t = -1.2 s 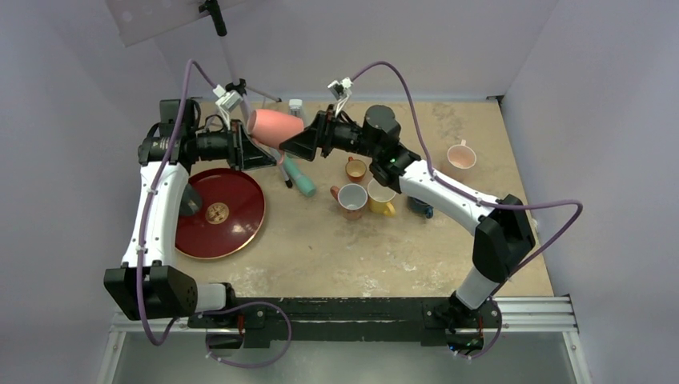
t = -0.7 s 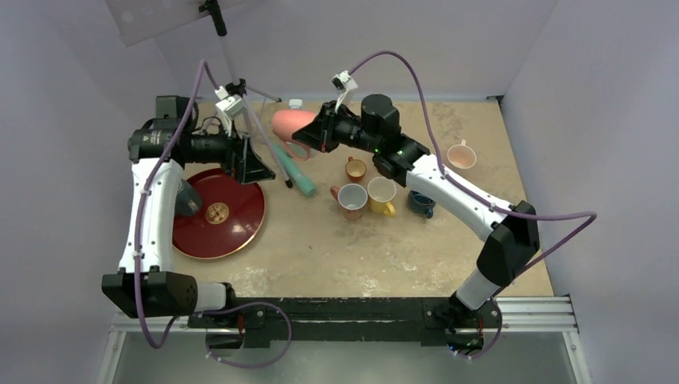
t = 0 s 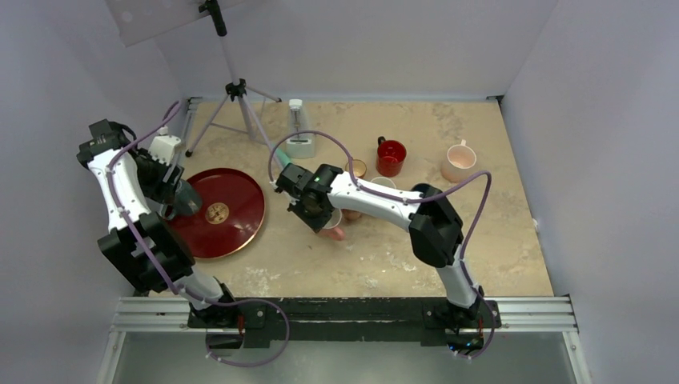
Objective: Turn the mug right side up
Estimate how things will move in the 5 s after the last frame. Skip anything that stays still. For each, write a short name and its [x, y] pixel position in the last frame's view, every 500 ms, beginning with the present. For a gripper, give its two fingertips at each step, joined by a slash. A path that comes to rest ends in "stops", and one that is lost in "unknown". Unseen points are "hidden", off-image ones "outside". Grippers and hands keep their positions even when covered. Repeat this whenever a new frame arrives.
grey-blue mug: [186, 198] [186, 198] [192, 196] [218, 182] [260, 153] [316, 139] [414, 143] [431, 155] [427, 149] stops
robot's left gripper: [152, 192]/[173, 202] [150, 202]/[168, 213] [174, 213]/[175, 213] [210, 199]/[212, 200] [265, 174]/[266, 174] [274, 170]/[284, 178] [237, 186]/[259, 199] [234, 196]/[257, 209] [236, 195]/[258, 208] [235, 178]/[261, 195] [212, 191]/[245, 195]
robot's right gripper: [319, 228]/[320, 227] [309, 231]/[319, 221] [304, 224]/[316, 211] [284, 180]/[302, 167] [283, 156]/[300, 150] [289, 146]/[290, 146] [420, 128]/[421, 128] [418, 154]/[420, 154] [406, 145]/[429, 143] [431, 116]/[463, 115] [445, 165]/[476, 168]

